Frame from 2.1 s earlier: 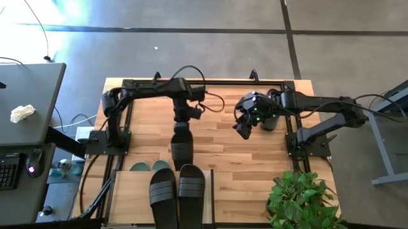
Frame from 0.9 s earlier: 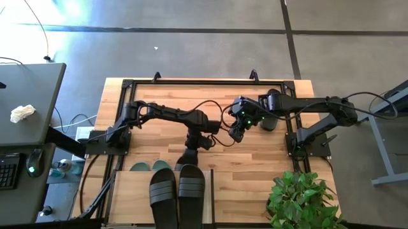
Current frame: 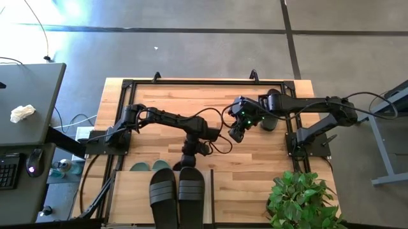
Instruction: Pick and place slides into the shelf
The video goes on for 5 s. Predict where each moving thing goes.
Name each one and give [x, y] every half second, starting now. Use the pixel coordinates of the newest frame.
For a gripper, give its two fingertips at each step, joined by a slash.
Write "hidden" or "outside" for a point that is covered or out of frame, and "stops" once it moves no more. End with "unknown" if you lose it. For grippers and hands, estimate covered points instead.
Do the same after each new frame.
robot's left gripper: [186, 165]/[186, 167] [184, 161]/[183, 164] [183, 153]/[183, 162] [187, 145]/[186, 155] [198, 136]/[197, 147] [202, 132]/[203, 143] [210, 128]/[212, 138] [203, 122]/[204, 133] [195, 130]/[194, 142] [187, 128]/[186, 138] [187, 127]/[186, 138]
robot's right gripper: [228, 132]/[231, 128] [228, 132]/[231, 127] [228, 130]/[230, 125] [228, 123]/[231, 118] [231, 117]/[235, 112] [237, 105]/[242, 101] [262, 107]/[268, 103] [267, 114]/[273, 110] [276, 119]/[282, 116] [276, 112]/[282, 110] [273, 108]/[279, 106]

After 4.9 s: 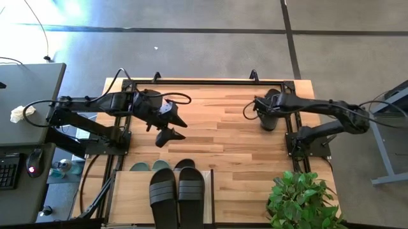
black slide sandal: [271, 110] [271, 110] [271, 110] [270, 109] [264, 106] [250, 105] [231, 109] [212, 113] [210, 114] stops
robot's left gripper: [187, 127]/[186, 138] [187, 128]/[186, 139] [187, 129]/[185, 140] [187, 129]/[185, 140] [187, 128]/[186, 139] [185, 104]/[185, 110] [186, 94]/[188, 93] [187, 96]/[191, 95] [190, 106]/[194, 105] [191, 102]/[196, 102] [193, 100]/[195, 100]
robot's right gripper: [273, 109]/[279, 106] [275, 107]/[280, 103] [277, 106]/[282, 102] [277, 104]/[279, 103] [274, 101]/[274, 101] [255, 92]/[255, 92] [224, 100]/[224, 100] [216, 104]/[216, 104] [213, 102]/[213, 102] stops

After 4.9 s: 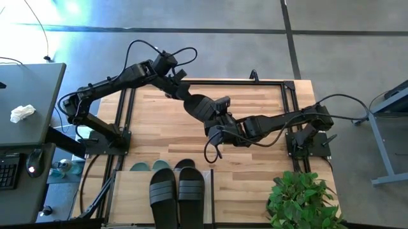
black slide sandal: [208, 113] [208, 114] [208, 115] [205, 118] [199, 122] [192, 130] [195, 133] [199, 135] [194, 142] [193, 150] [196, 153]
black slide sandal with striped strap: [164, 201] [164, 201] [164, 201] [164, 201] [164, 201] [164, 201] [161, 203] [157, 205] stops
robot's left gripper: [192, 101]/[195, 101] [193, 100]/[196, 100] [194, 101]/[195, 101] [193, 101]/[193, 101] [187, 104]/[187, 105] [184, 114]/[184, 115] [189, 123]/[189, 124] [195, 120]/[195, 121] [188, 121]/[189, 122] [193, 131]/[193, 131] [201, 133]/[201, 134]
robot's right gripper: [211, 104]/[211, 104] [211, 105]/[211, 105] [211, 105]/[211, 105] [211, 108]/[211, 107] [221, 114]/[224, 108] [234, 132]/[236, 127] [231, 144]/[231, 144] [227, 147]/[227, 147] stops

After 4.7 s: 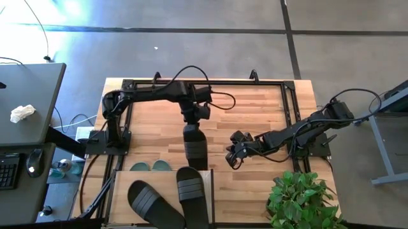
black slide sandal: [196, 153] [195, 154] [194, 155] [193, 154] [193, 150] [201, 149] [200, 153] [196, 157] [198, 163] [200, 164] [200, 165]
robot's left gripper: [197, 132]/[197, 133] [201, 136]/[200, 137] [200, 140]/[200, 141] [192, 134]/[192, 135] [193, 126]/[193, 127] [203, 127]/[202, 128] [198, 131]/[198, 132] [199, 137]/[199, 138] [202, 145]/[202, 145] [203, 149]/[203, 150] [204, 150]/[204, 150]

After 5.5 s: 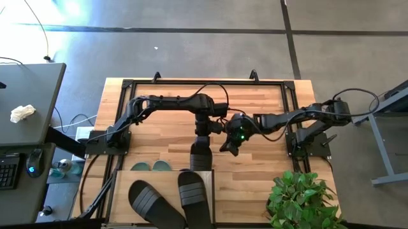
black slide sandal: [201, 164] [202, 164] [202, 164] [202, 164] [202, 164] [202, 163] [202, 158] [202, 157] [203, 154] [204, 158] [205, 165]
robot's left gripper: [204, 148]/[204, 149] [204, 148]/[204, 149] [206, 148]/[206, 149] [206, 149]/[206, 150] [206, 149]/[206, 150] [202, 136]/[203, 143] [207, 118]/[207, 128] [202, 120]/[203, 132] [195, 139]/[196, 152] stops
robot's right gripper: [219, 150]/[220, 149] [220, 142]/[220, 140] [218, 148]/[218, 146] [207, 155]/[207, 153] [207, 154]/[207, 153] [206, 152]/[206, 151] [206, 144]/[206, 143] [206, 143]/[206, 142] [207, 139]/[207, 139] [208, 147]/[208, 147] [208, 156]/[208, 156]

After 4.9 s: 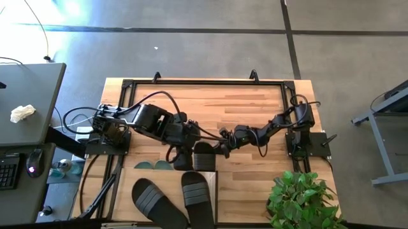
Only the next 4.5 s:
black slide sandal: [205, 164] [204, 169] [203, 174] stops
robot's right gripper: [209, 154]/[209, 154] [206, 167]/[206, 166] [206, 166]/[206, 165] [206, 167]/[207, 162] [210, 163]/[211, 158] [213, 161]/[213, 156] [213, 157]/[212, 152] [210, 161]/[210, 160] [209, 168]/[209, 168] [212, 169]/[212, 169]

